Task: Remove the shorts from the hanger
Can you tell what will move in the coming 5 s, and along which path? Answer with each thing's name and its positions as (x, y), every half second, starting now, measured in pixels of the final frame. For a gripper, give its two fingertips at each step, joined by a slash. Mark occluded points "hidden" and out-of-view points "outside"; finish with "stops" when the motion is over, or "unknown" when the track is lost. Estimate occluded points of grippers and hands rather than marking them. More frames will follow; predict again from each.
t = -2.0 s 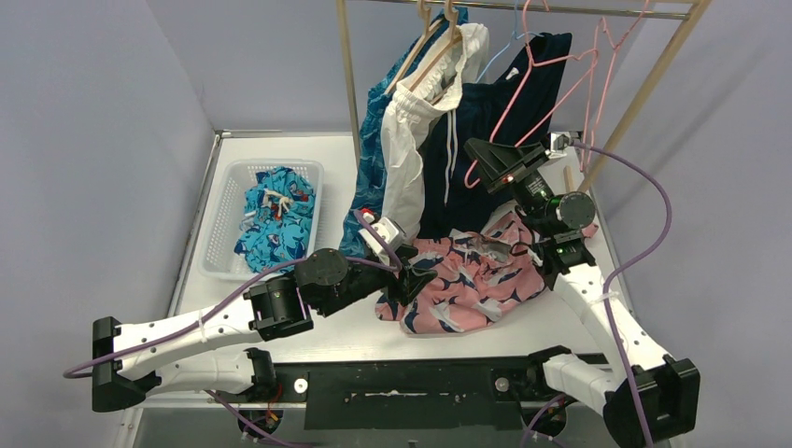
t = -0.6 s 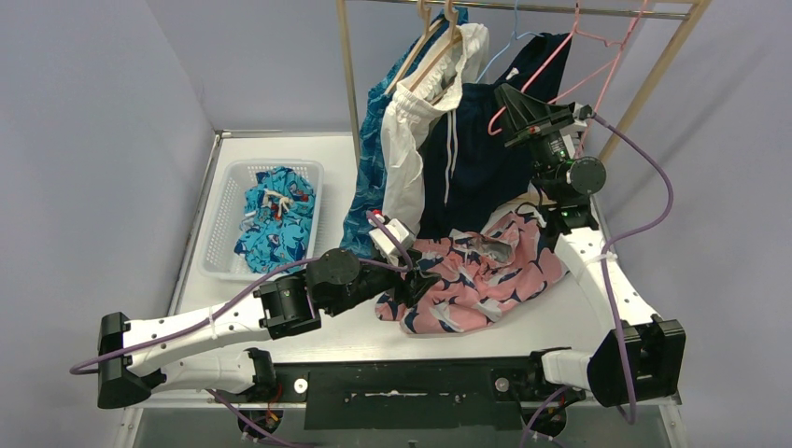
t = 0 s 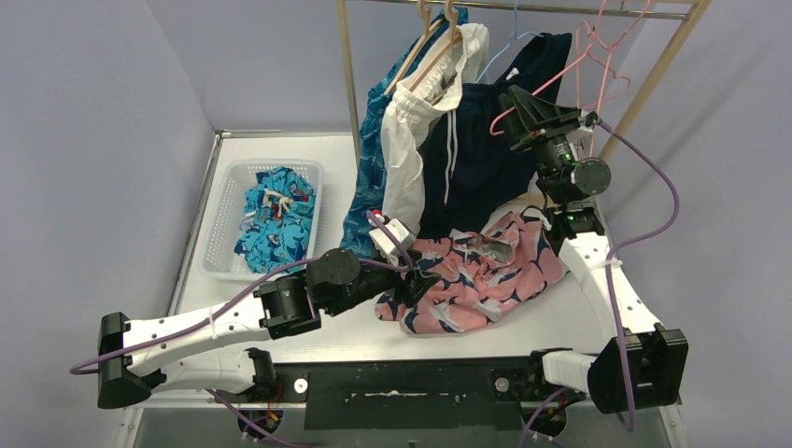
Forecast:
pink patterned shorts: (476, 277) (476, 277) (476, 277) (476, 277) (476, 277) (476, 277) (476, 277) (480, 274) (462, 294) (443, 315) (430, 331)
pink wire hanger: (566, 66) (568, 74) (556, 80) (561, 75) (562, 77) (572, 77) (571, 82) (560, 81) stops
robot's left gripper: (423, 255)/(438, 272) (422, 255)/(438, 273) (422, 256)/(438, 273) (422, 258)/(437, 276) (421, 260)/(440, 280) (449, 269)/(469, 291) (457, 239)/(469, 265) (473, 250)/(476, 262) (450, 297)/(450, 297) (414, 292)/(428, 315) (415, 289)/(431, 311)
robot's right gripper: (513, 87)/(506, 93) (524, 92)/(506, 106) (536, 118)/(514, 137) (519, 153)/(503, 175) (521, 207)/(525, 232) (526, 259)/(536, 290) (533, 264)/(543, 295) (531, 262)/(542, 294) (532, 263)/(542, 295) (523, 263)/(532, 294) (496, 275)/(509, 305)

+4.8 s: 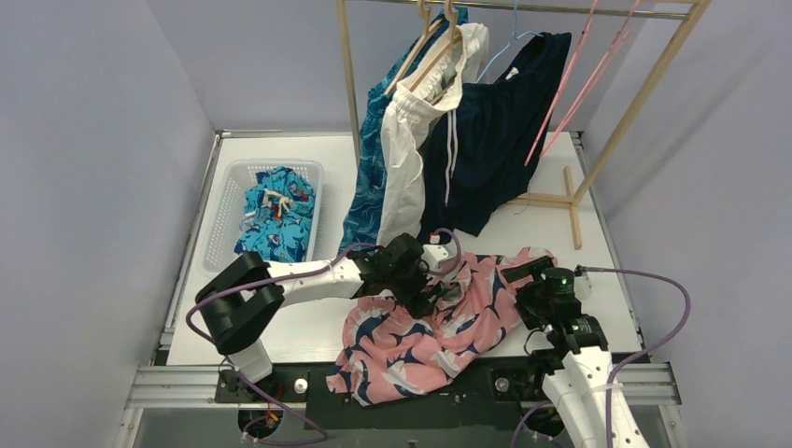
pink patterned shorts: (431, 329) (430, 333) (427, 336) (405, 324) (370, 302) (335, 280) (296, 257) (273, 228) (241, 180) (246, 186) (246, 193)
robot's left gripper: (413, 287)/(429, 310) (429, 300)/(442, 323) (449, 309)/(462, 326) (447, 309)/(447, 310) (393, 268)/(393, 268) (305, 224)/(305, 224) (237, 187)/(238, 187) (192, 134)/(193, 134) (138, 36)/(139, 36) (222, 128)/(222, 128) (135, 119)/(136, 118)
robot's right gripper: (504, 272)/(516, 303) (487, 278)/(497, 302) (467, 283)/(470, 298) (464, 277)/(467, 297) (483, 269)/(488, 296) (482, 272)/(488, 300) (481, 268)/(487, 296) stops

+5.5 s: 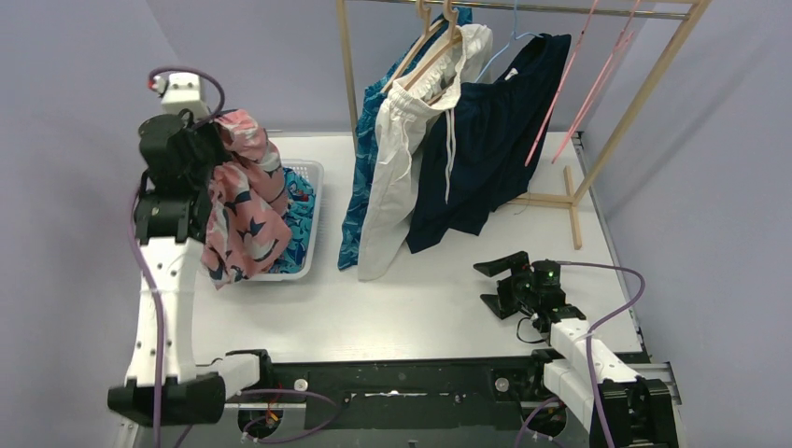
pink patterned shorts: (245, 198) (257, 220) stops
robot's left gripper: (215, 129)/(215, 128) (247, 188)/(247, 188) (213, 173)/(242, 165) (244, 208)/(261, 201) (262, 256)/(271, 248) (241, 231)/(258, 217) (256, 213)/(278, 204) (271, 236)/(295, 230) stops
robot's right gripper: (477, 266)/(483, 294) (477, 266)/(483, 293) (476, 266)/(482, 293) (475, 267)/(482, 295) (476, 270)/(483, 297) (485, 247)/(495, 272) (446, 235)/(472, 241) (432, 199)/(471, 202) (471, 118)/(506, 132) (462, 97)/(490, 113) (451, 92)/(479, 110)

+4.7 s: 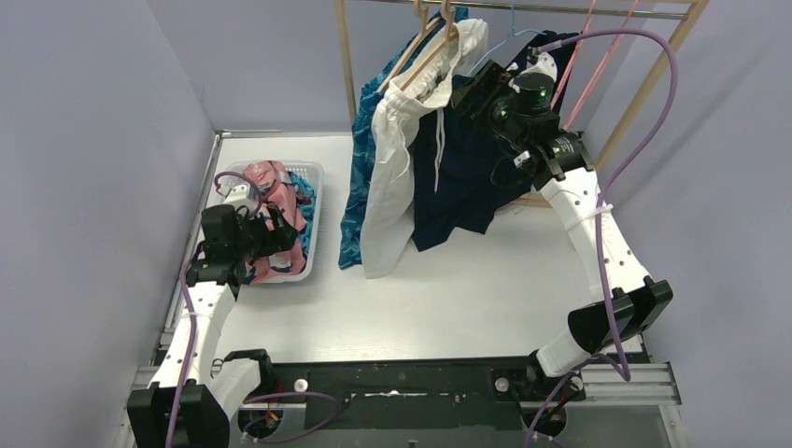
navy shorts: (484, 142) (486, 143) (495, 143) (501, 144) (503, 149) (508, 155) (509, 153) (509, 148) (506, 163) (490, 220) (479, 245)
light blue wire hanger: (512, 50) (515, 52) (520, 57) (522, 61) (524, 64) (532, 69) (532, 68) (531, 65) (526, 82) (505, 160) (490, 217)
robot's left gripper: (271, 235)/(296, 231) (272, 236)/(296, 232) (272, 237)/(297, 232) (273, 237)/(298, 233) (273, 237)/(298, 233) (274, 238)/(299, 234) (274, 238)/(299, 234) (275, 240)/(299, 235) (275, 240)/(300, 235) (274, 236)/(299, 230) (295, 240)/(313, 233)
robot's right gripper: (453, 95)/(480, 112) (448, 91)/(476, 108) (464, 97)/(488, 111) (499, 93)/(526, 106) (512, 96)/(515, 97) (522, 96)/(524, 96) (524, 83)/(527, 84) (525, 78)/(527, 78) (528, 91)/(531, 91) (495, 193)/(497, 193) (481, 252)/(482, 252)

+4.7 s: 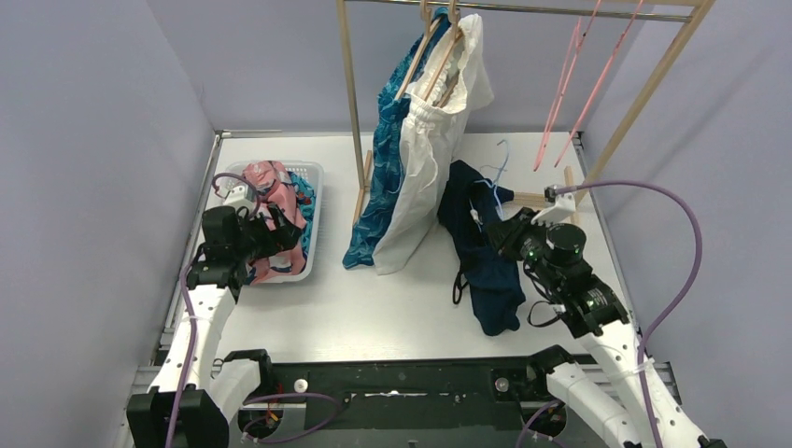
light blue wire hanger: (494, 203) (488, 224) (485, 231) (478, 231) (465, 239) (455, 243) (466, 243) (468, 250) (469, 257) (476, 257) (483, 258)
robot's left gripper: (275, 235)/(300, 230) (308, 241)/(324, 236) (348, 258)/(362, 259) (404, 268)/(418, 274) (444, 258)/(460, 260) (465, 265)/(469, 265) (473, 263)/(473, 263) (468, 270)/(468, 270) (465, 278)/(465, 278) (466, 278)/(466, 278) (457, 288)/(468, 294)
robot's right gripper: (488, 224)/(490, 224) (478, 259)/(480, 260) (469, 271)/(471, 271) (469, 270)/(470, 270) (457, 281)/(458, 281) (453, 285)/(454, 285) (450, 281)/(460, 279) (467, 274)/(480, 273) (473, 239)/(482, 240) (474, 237)/(475, 237) (494, 235)/(495, 235)

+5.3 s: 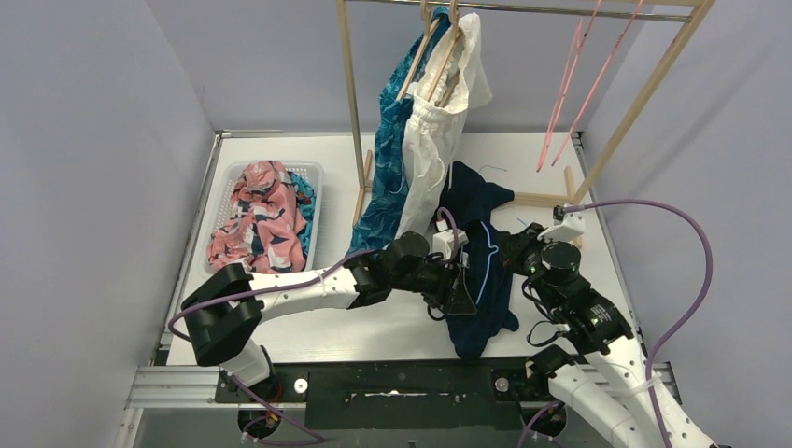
light blue wire hanger: (488, 259) (486, 260) (484, 261) (478, 257) (468, 271) (468, 273) (467, 278) (464, 278) (464, 274) (464, 268) (458, 266)
robot's left gripper: (463, 301)/(473, 309) (467, 310)/(467, 310) (459, 335)/(459, 335) (434, 317)/(440, 324) (434, 297)/(444, 308) (451, 295)/(461, 308) (454, 306)/(461, 313) (448, 320)/(453, 326) (444, 323)/(444, 323) (430, 310)/(430, 310) (411, 301)/(411, 301)
robot's right gripper: (501, 237)/(502, 237) (508, 231)/(508, 232) (512, 204)/(513, 204) (510, 202)/(510, 203) (498, 221)/(499, 221) (493, 220)/(494, 220) (493, 223)/(493, 224) (492, 229)/(493, 229) (493, 227)/(494, 228) (487, 213)/(506, 226) (494, 223)/(515, 238)

